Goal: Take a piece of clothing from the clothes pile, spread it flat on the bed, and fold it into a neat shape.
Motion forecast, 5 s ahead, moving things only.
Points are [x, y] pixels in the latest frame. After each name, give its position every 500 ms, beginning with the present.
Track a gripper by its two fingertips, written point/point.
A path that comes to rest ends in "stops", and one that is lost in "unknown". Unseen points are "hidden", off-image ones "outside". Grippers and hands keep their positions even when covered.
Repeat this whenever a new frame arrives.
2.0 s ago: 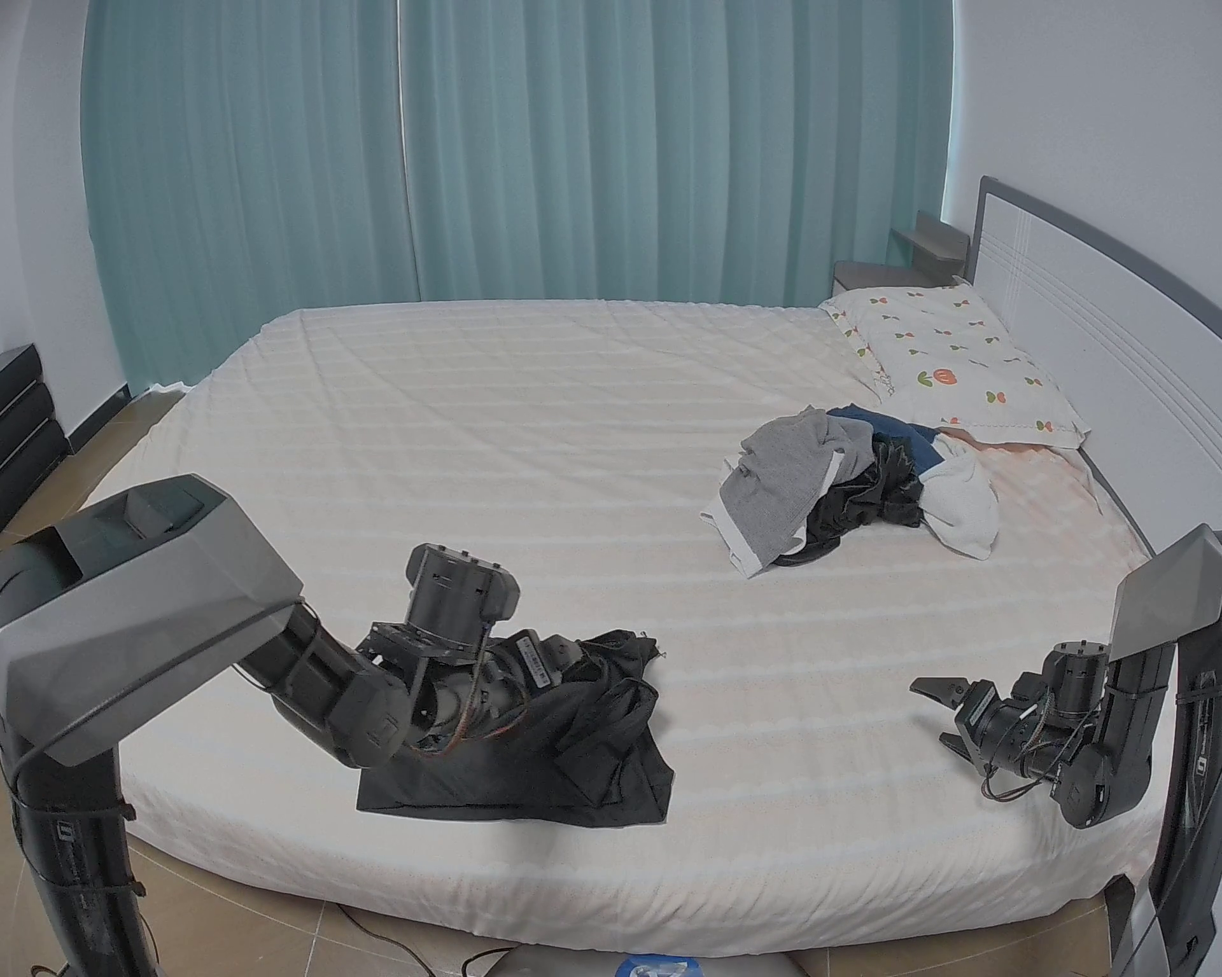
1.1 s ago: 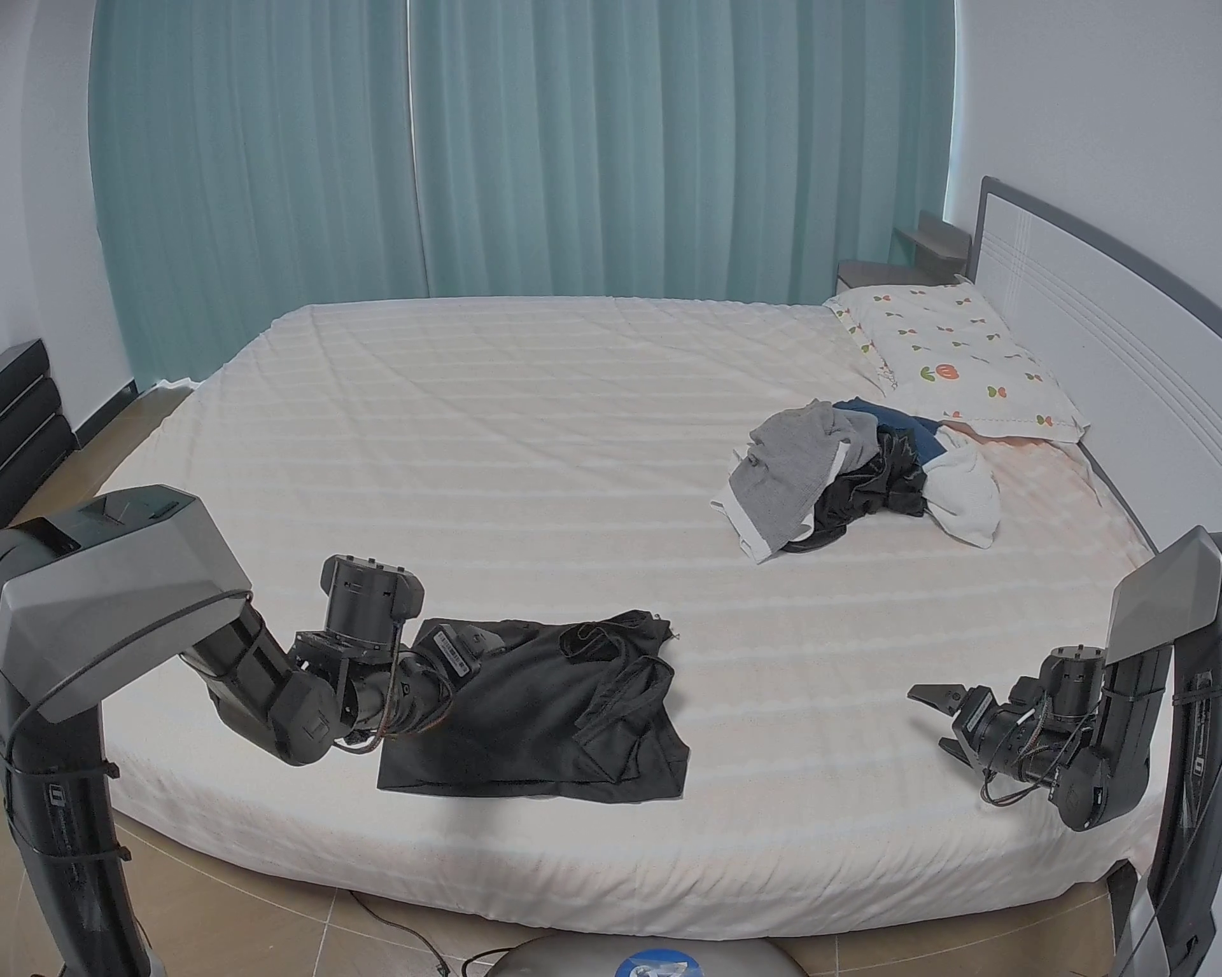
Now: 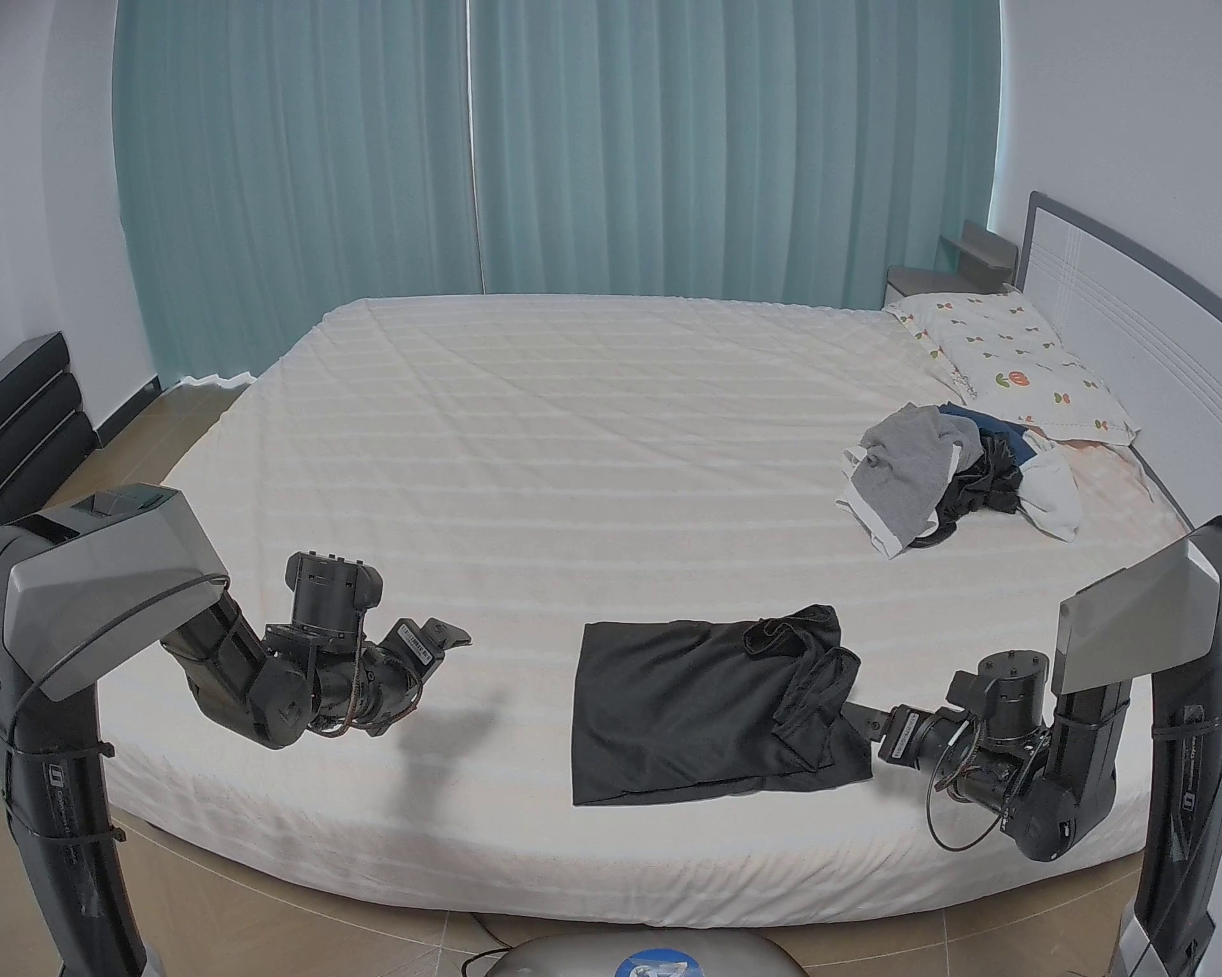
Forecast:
black garment: [716, 708] [735, 718] [736, 718] [736, 718] [737, 718] [736, 718] [736, 718] [739, 721] [743, 727] [745, 740] [747, 740]
robot's right gripper: [850, 700]/[915, 717] [809, 723]/[887, 723] [807, 720]/[887, 716] [862, 723]/[939, 720] [902, 721]/[974, 721] [863, 710]/[936, 706] [859, 728]/[886, 725] [890, 732]/[900, 731] [865, 682]/[934, 688] [774, 696]/[846, 711] [738, 685]/[810, 705]

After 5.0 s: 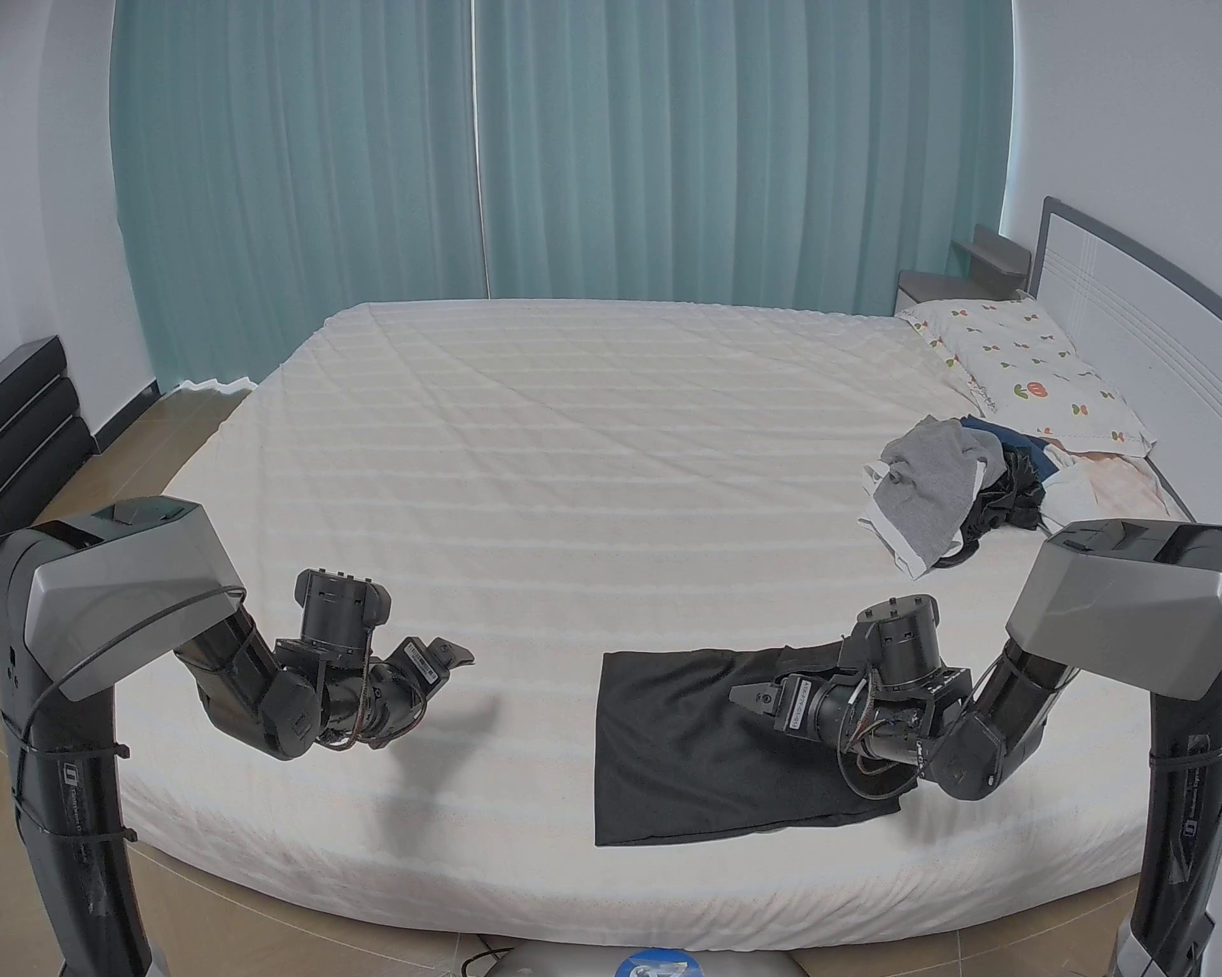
robot's right gripper: [738, 685]/[810, 705] [764, 633]/[831, 659] [826, 609]/[886, 642] [825, 606]/[881, 641] [846, 627]/[850, 629] [876, 623]/[879, 625] [875, 616]/[894, 630] [863, 645]/[915, 682] [877, 723]/[921, 748] [907, 764]/[910, 765] [923, 771]/[926, 771]

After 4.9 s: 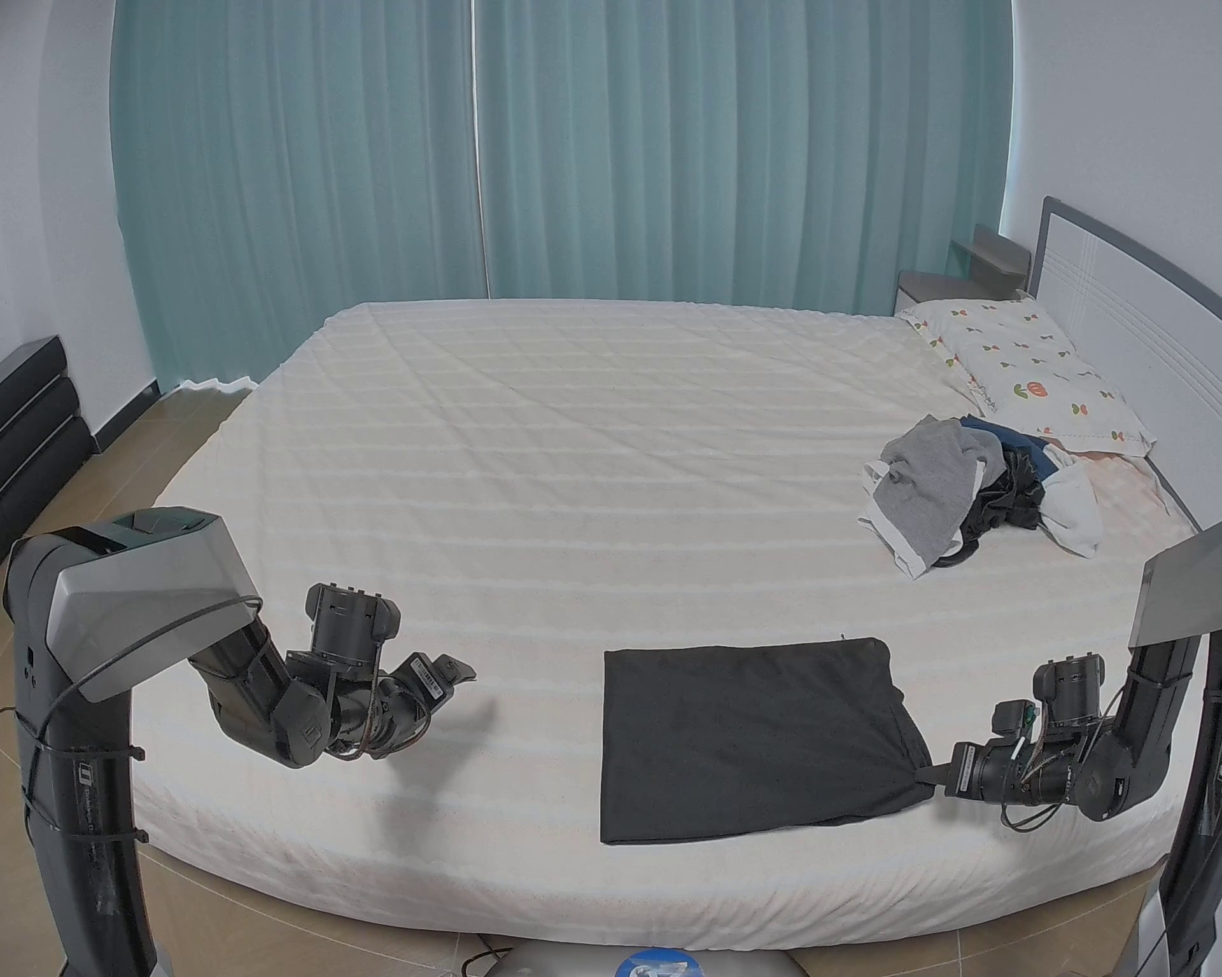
black garment: [758, 739] [758, 739] [758, 739] [758, 739] [758, 739] [760, 737] [760, 737] [756, 737] [689, 740] [672, 754] [672, 754]
robot's left gripper: [412, 726]/[471, 673] [413, 726]/[471, 673] [417, 728]/[477, 675] [421, 728]/[481, 676] [421, 729]/[481, 677] [421, 729]/[481, 677] [421, 728]/[481, 676] [440, 741]/[505, 690] [458, 744]/[524, 694] [491, 730]/[566, 697] [504, 747]/[580, 717]
robot's right gripper: [921, 769]/[924, 769] [897, 740]/[946, 755] [871, 632]/[910, 675] [855, 617]/[894, 661] [876, 636]/[878, 638] [890, 632]/[892, 634] [890, 594]/[922, 643] [923, 589]/[944, 645] stops

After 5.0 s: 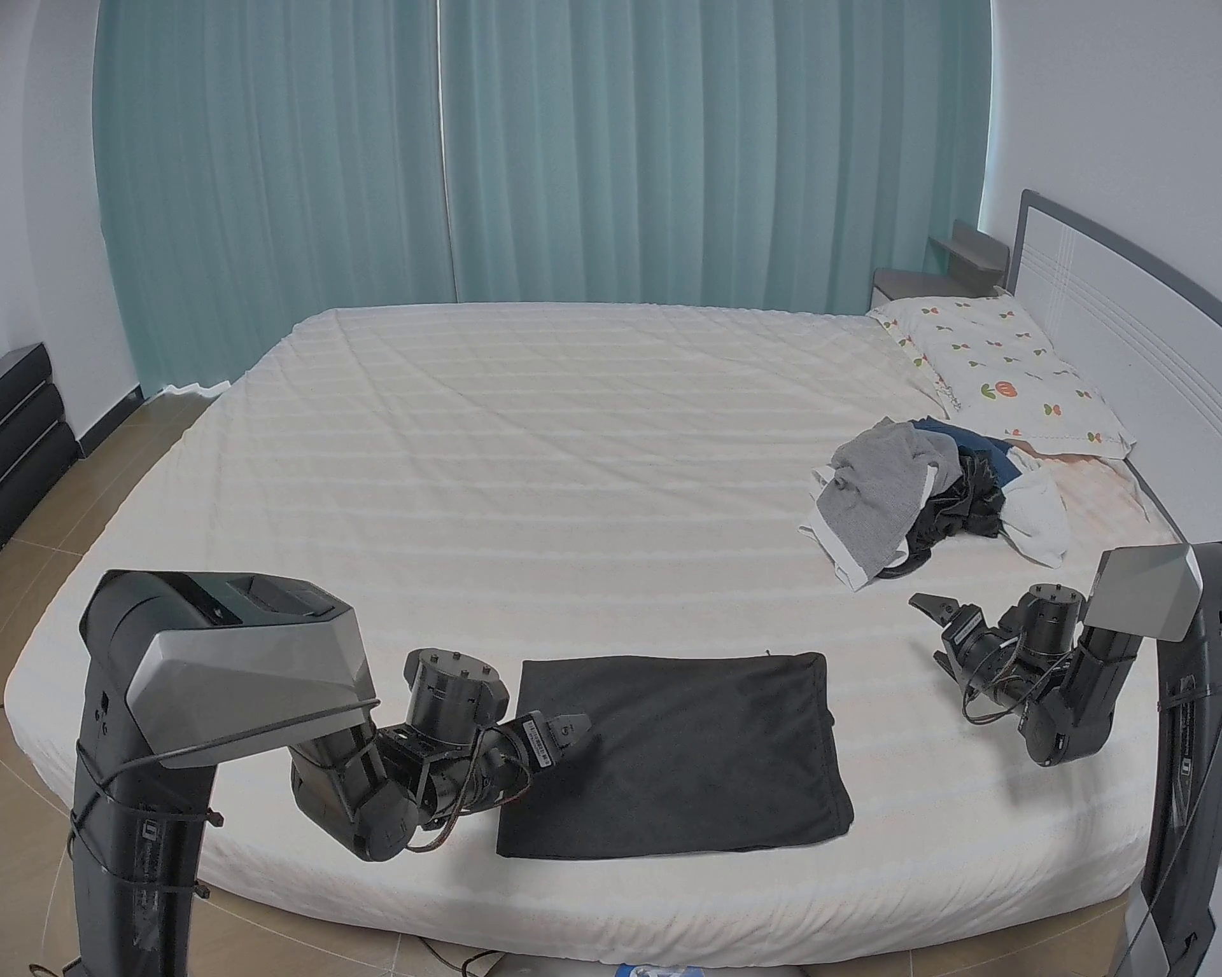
black garment: [672, 754] [672, 754] [672, 754] [671, 754] [673, 755] [672, 759] [661, 764] [657, 767] [660, 775] stops
robot's left gripper: [504, 747]/[580, 717] [511, 756]/[587, 728] [537, 749]/[559, 741] [540, 745]/[545, 743] [532, 746]/[538, 744] [521, 746]/[527, 744] [505, 744]/[511, 742] [496, 750]/[502, 747] [498, 757]/[503, 754] [476, 742]/[550, 709] [498, 705]/[565, 665]

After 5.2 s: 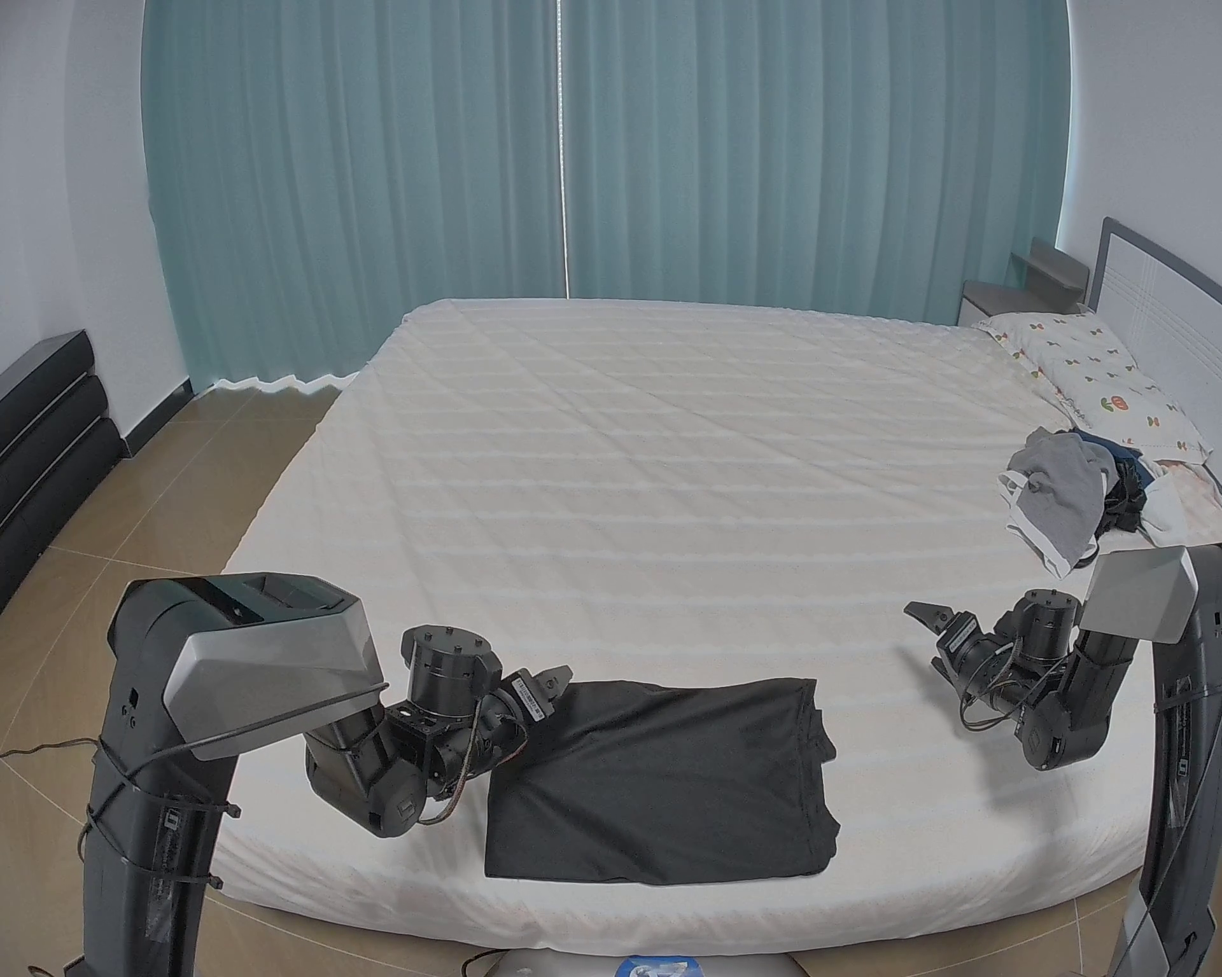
robot's left gripper: [503, 707]/[565, 670] [515, 687]/[518, 685] [497, 690]/[519, 674] [396, 641]/[456, 587] [252, 587]/[321, 533] [136, 658]/[207, 643] [64, 782]/[150, 824] [38, 799]/[121, 832] [28, 797]/[118, 836] [61, 808]/[151, 866] [51, 806]/[136, 852]
robot's right gripper: [912, 603]/[937, 655] [912, 604]/[937, 655] [912, 603]/[937, 655] [944, 572]/[971, 626] [1030, 558]/[1067, 597] [1084, 698]/[1126, 700] [1085, 874]/[1144, 814] [1127, 850]/[1195, 790] [1135, 840]/[1207, 783] [1118, 860]/[1198, 783] [1123, 856]/[1191, 791]

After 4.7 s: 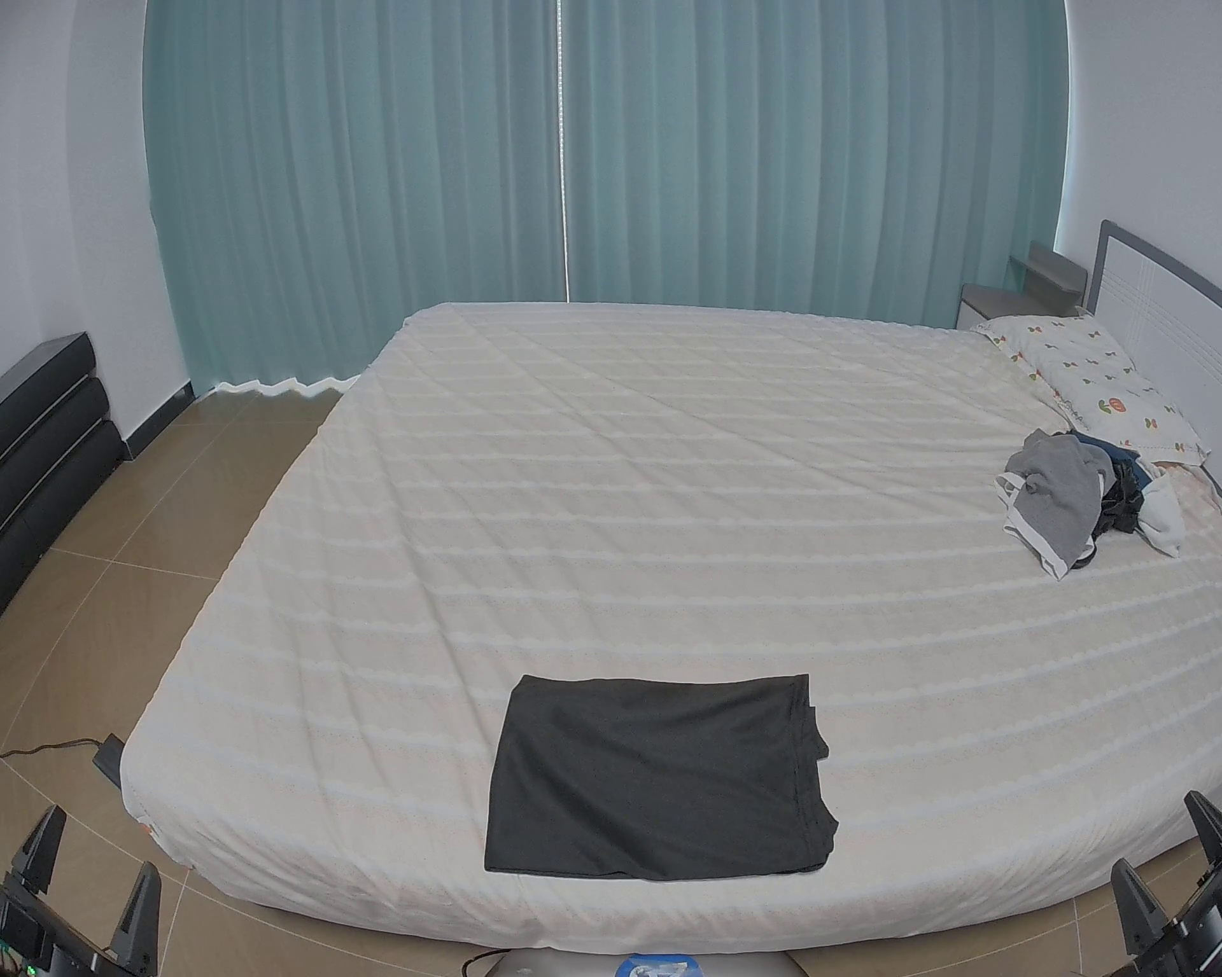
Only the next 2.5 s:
robot's left gripper: [61, 809]/[149, 864] [55, 807]/[143, 859] [34, 797]/[117, 836] [68, 817]/[157, 871] stops
robot's right gripper: [1125, 854]/[1191, 792] [1122, 857]/[1193, 788] [1146, 829]/[1214, 764] [1154, 815]/[1218, 773] [1136, 834]/[1203, 784] [1139, 830]/[1204, 783]

